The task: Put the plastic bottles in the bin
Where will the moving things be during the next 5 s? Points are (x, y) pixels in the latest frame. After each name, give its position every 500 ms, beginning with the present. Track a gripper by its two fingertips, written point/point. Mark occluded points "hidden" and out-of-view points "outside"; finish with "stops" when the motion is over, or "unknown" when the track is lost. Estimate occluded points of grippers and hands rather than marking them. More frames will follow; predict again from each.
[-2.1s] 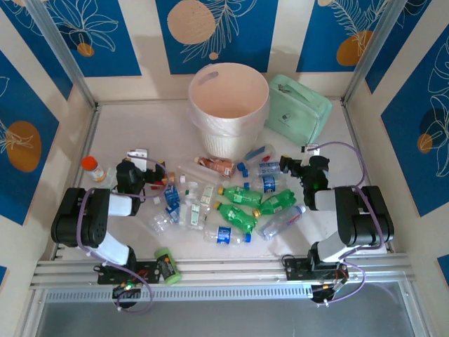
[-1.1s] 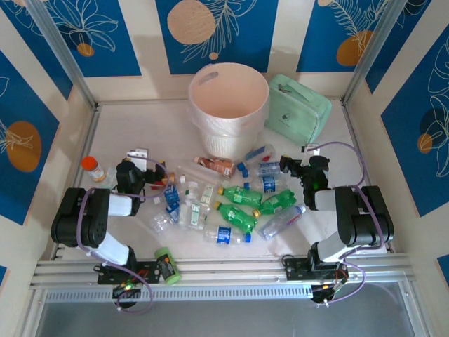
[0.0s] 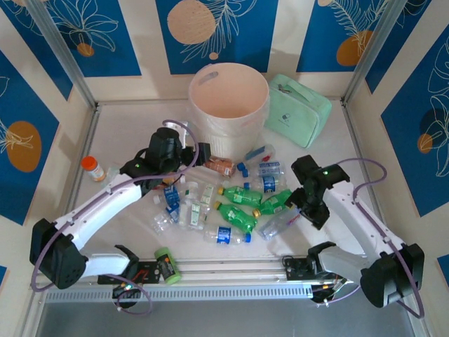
clear round bottle with white cap: (281, 222) (281, 222) (282, 222) (284, 222) (273, 199) (258, 167) (246, 148) (243, 147) (242, 148) (241, 147) (241, 139)
robot's left gripper: (187, 146)/(207, 147) (191, 145)/(209, 145) (193, 145)/(209, 145) (193, 146)/(209, 145) (193, 141)/(211, 141) (222, 136)/(236, 139) (242, 152)/(252, 161) (241, 156)/(250, 164) (237, 155)/(248, 165) (237, 156)/(246, 164) (237, 155)/(244, 161)
robot's right gripper: (295, 209)/(314, 223) (290, 210)/(306, 225) (289, 210)/(304, 224) (291, 212)/(304, 223) (296, 195)/(307, 205) (269, 140)/(280, 147) (253, 126)/(264, 132) (250, 126)/(261, 133) (249, 128)/(260, 134) (249, 129)/(261, 135) (247, 126)/(266, 135)

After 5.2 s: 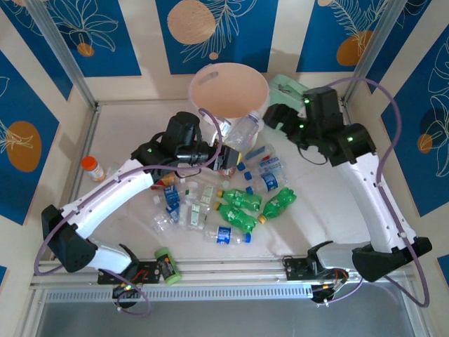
clear round bottle with white cap: (241, 136) (233, 80) hidden hidden hidden hidden hidden hidden hidden hidden hidden
wide clear bottle with white and green label: (191, 209) (191, 209) (191, 209) (191, 209) (191, 209) (191, 209) (191, 209) (191, 209) (190, 209) (194, 197) (204, 165)
robot's left gripper: (231, 149)/(240, 155) (223, 87)/(237, 90) (218, 99)/(233, 100) (211, 92)/(231, 95) (163, 139)/(183, 138) (180, 174)/(197, 173) (183, 182)/(199, 181) (184, 187)/(200, 188) (186, 188)/(197, 189) (189, 181)/(198, 181) (199, 139)/(204, 136)
robot's right gripper: (269, 117)/(290, 131) (287, 138)/(306, 154) (290, 154)/(309, 171) (290, 154)/(308, 171) (283, 156)/(301, 171) (271, 164)/(291, 178) (267, 165)/(287, 178) (267, 166)/(287, 179) (267, 167)/(287, 180) (263, 162)/(282, 174) (236, 151)/(254, 158)

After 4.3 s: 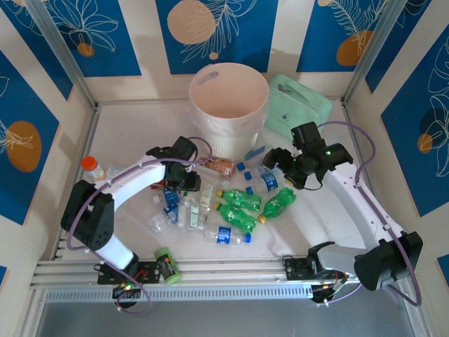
wide clear bottle with white and green label: (189, 210) (200, 178) (210, 146) (215, 126) (214, 125) (214, 124) (224, 103) (239, 87) hidden hidden hidden
robot's left gripper: (187, 188)/(196, 189) (196, 154)/(203, 152) (201, 120)/(203, 116) (203, 96)/(201, 93) (202, 93)/(199, 90) (203, 95)/(200, 91) (183, 104)/(187, 88) (147, 147)/(168, 135) (144, 176)/(165, 164) (146, 180)/(165, 169) (145, 185)/(165, 175)
robot's right gripper: (267, 166)/(287, 179) (244, 154)/(264, 161) (230, 143)/(246, 149) (225, 137)/(235, 143) (215, 134)/(223, 139) (216, 136)/(223, 139) (220, 120)/(229, 125) (233, 88)/(246, 93) (235, 89)/(254, 97) (243, 89)/(264, 96) (255, 127)/(278, 131)

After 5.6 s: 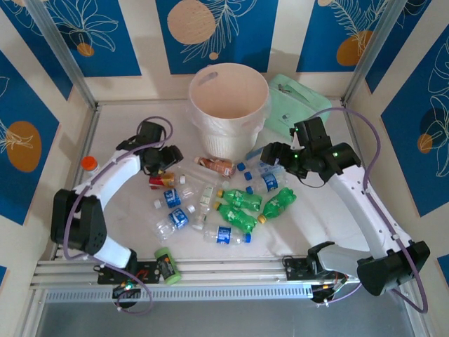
tall clear square bottle: (202, 175) (202, 174) (202, 174) (203, 174) (203, 174) (203, 176) (203, 175) (201, 168) (213, 153) (215, 150) (216, 144)
robot's left gripper: (164, 169)/(179, 160) (177, 167)/(189, 157) (179, 170)/(191, 158) (181, 169)/(192, 156) (178, 175)/(190, 162) (179, 176)/(190, 164) (181, 173)/(190, 163) (181, 159)/(190, 150) (194, 134)/(201, 127) (200, 128)/(206, 121) (201, 127)/(207, 118)
robot's right gripper: (266, 158)/(287, 166) (267, 161)/(287, 169) (267, 161)/(288, 169) (267, 161)/(288, 169) (267, 161)/(288, 170) (268, 161)/(289, 170) (267, 162)/(287, 170) (240, 161)/(261, 163) (215, 156)/(237, 155) (212, 156)/(231, 154) (212, 154)/(226, 151)

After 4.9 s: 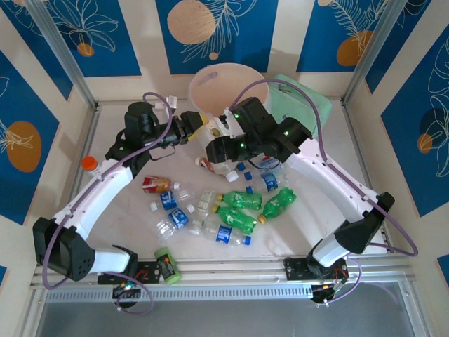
tall clear square bottle: (215, 148) (219, 125) (227, 81) (227, 78) (219, 84) (208, 93) (221, 99) (226, 114) (226, 120) stops
brown coffee bottle: (216, 166) (216, 166) (216, 166) (216, 166) (215, 169) (213, 174) stops
robot's left gripper: (201, 127)/(206, 120) (184, 108)/(197, 97) (170, 132)/(188, 121) (154, 154)/(175, 144) (149, 163)/(169, 153) (149, 165)/(169, 155) (149, 166)/(169, 155) (148, 168)/(168, 156) (138, 173)/(158, 159) (137, 199)/(154, 184) (143, 195)/(159, 180)
robot's right gripper: (211, 155)/(227, 152) (217, 131)/(231, 129) (222, 90)/(236, 91) (222, 82)/(236, 84) (214, 96)/(227, 95) (203, 105)/(216, 103) (217, 106)/(231, 105) (216, 109)/(235, 107) (219, 96)/(241, 95) (247, 125)/(271, 125) (278, 176)/(300, 185)

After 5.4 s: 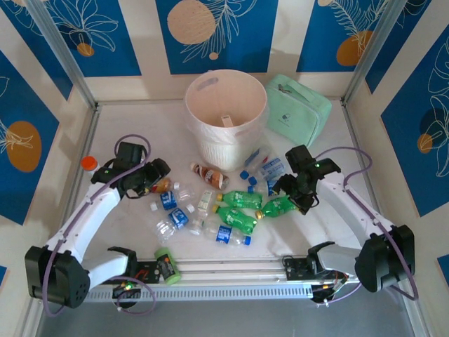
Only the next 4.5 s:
green bottle with yellow cap: (279, 206) (279, 208) (280, 209) (281, 201) (281, 169) (270, 131) (261, 124) (257, 121) (244, 96) (228, 73)
robot's left gripper: (150, 184)/(165, 171) (156, 176)/(171, 165) (160, 171)/(174, 161) (159, 161)/(174, 151) (170, 139)/(184, 131) (234, 143)/(244, 143) (244, 142)/(251, 142) (246, 141)/(249, 141) (239, 134)/(243, 134) (218, 97)/(224, 96)
robot's right gripper: (280, 193)/(298, 207) (279, 198)/(293, 213) (280, 201)/(292, 214) (282, 197)/(292, 207) (287, 154)/(296, 164) (274, 116)/(280, 126) (263, 109)/(268, 119) (259, 108)/(263, 117) (265, 105)/(276, 122) (287, 129)/(300, 148)

